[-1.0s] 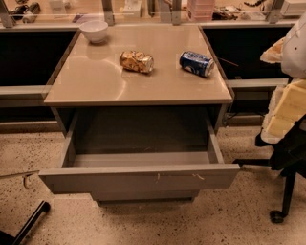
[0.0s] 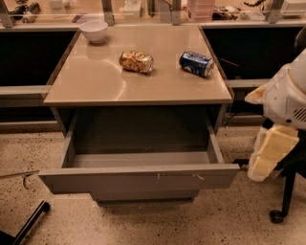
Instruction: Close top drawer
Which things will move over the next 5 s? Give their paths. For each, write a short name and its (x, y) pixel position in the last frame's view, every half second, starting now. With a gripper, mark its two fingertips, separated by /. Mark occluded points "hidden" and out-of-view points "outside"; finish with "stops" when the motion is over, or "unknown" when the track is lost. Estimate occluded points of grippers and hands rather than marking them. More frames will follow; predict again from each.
gray drawer: (141, 147) (141, 147) (141, 147) (141, 147) (141, 147) (141, 147) (141, 147) (141, 146) (141, 140) (141, 130) (141, 125)
robot gripper: (246, 99)/(256, 177) (238, 117)/(250, 194) (228, 137)/(242, 213) (214, 153)/(232, 228) (196, 162)/(217, 232) (195, 167)/(216, 237) (192, 180)/(214, 243) (183, 179)/(205, 239) (173, 169)/(193, 223) (163, 157)/(184, 211) (159, 151)/(181, 202)

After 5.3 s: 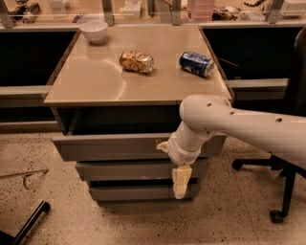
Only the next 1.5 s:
gray drawer: (141, 121) (141, 115) (141, 112) (141, 111)
robot gripper: (157, 147)/(179, 197) (150, 137)/(172, 184) (147, 132)/(170, 177) (147, 131)/(169, 175)

